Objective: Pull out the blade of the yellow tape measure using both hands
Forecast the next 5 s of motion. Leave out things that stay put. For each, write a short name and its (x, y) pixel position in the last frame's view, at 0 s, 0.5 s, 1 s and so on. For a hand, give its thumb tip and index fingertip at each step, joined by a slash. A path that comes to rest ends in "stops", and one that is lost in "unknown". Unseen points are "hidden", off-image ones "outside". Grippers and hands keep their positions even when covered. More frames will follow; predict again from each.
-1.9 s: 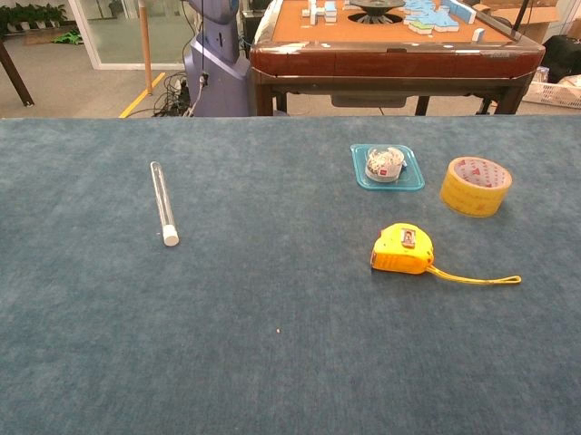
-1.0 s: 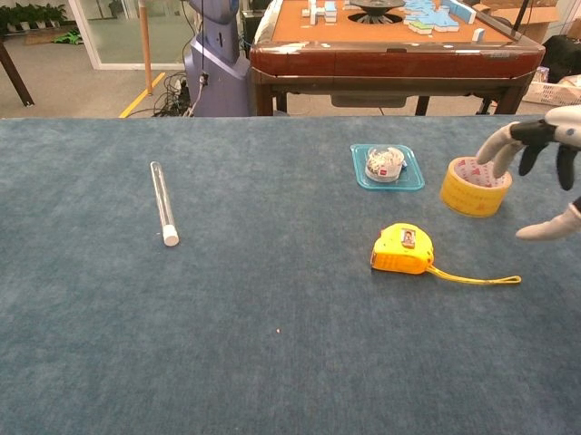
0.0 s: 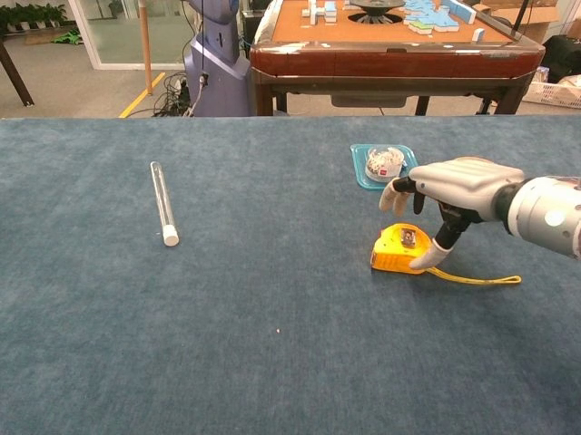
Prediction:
yellow tape measure: (403, 249) (403, 249) (404, 248) (401, 249) (378, 235) (297, 190) (247, 183) (218, 180) (189, 181) (169, 184) (157, 194)
left robot hand: outside outside outside outside outside (0, 195)/(25, 107) (50, 195)/(67, 113) (98, 205)/(99, 131) (128, 187)/(120, 125) (145, 178)/(132, 122) (144, 179)/(131, 123)
right robot hand: (411, 266)/(383, 208) (413, 270)/(387, 212) (408, 274)/(382, 219) (405, 271)/(383, 226) (382, 257)/(361, 214) (304, 210)/(281, 169) (251, 199)/(234, 161) (221, 197)/(211, 160) (188, 197)/(187, 160) (166, 199)/(171, 164) (154, 207)/(158, 172)

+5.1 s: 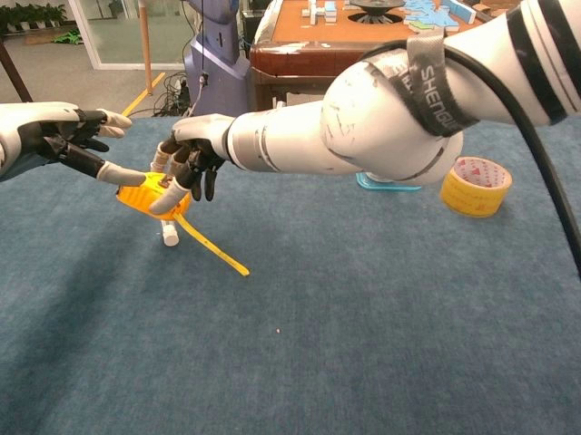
yellow tape measure: (154, 196) (153, 191) (159, 188) (163, 190) (168, 190) (175, 186) (182, 180) (195, 175) (217, 169) (277, 164) (348, 168)
left robot hand: (143, 179)/(131, 123) (138, 183)/(124, 127) (136, 182)/(120, 127) (130, 177)/(112, 123) (117, 171)/(98, 120) (111, 167)/(104, 131) (109, 161)/(111, 147) (110, 157)/(106, 151) (115, 149)/(111, 144) (113, 131)/(109, 126) (84, 122)/(82, 116)
right robot hand: (152, 209)/(155, 173) (153, 205)/(155, 169) (157, 202)/(160, 168) (163, 205)/(164, 169) (168, 203)/(169, 169) (175, 198)/(174, 165) (182, 192)/(181, 159) (195, 187)/(194, 154) (218, 182)/(214, 148) (282, 179)/(271, 142) (353, 185)/(337, 146)

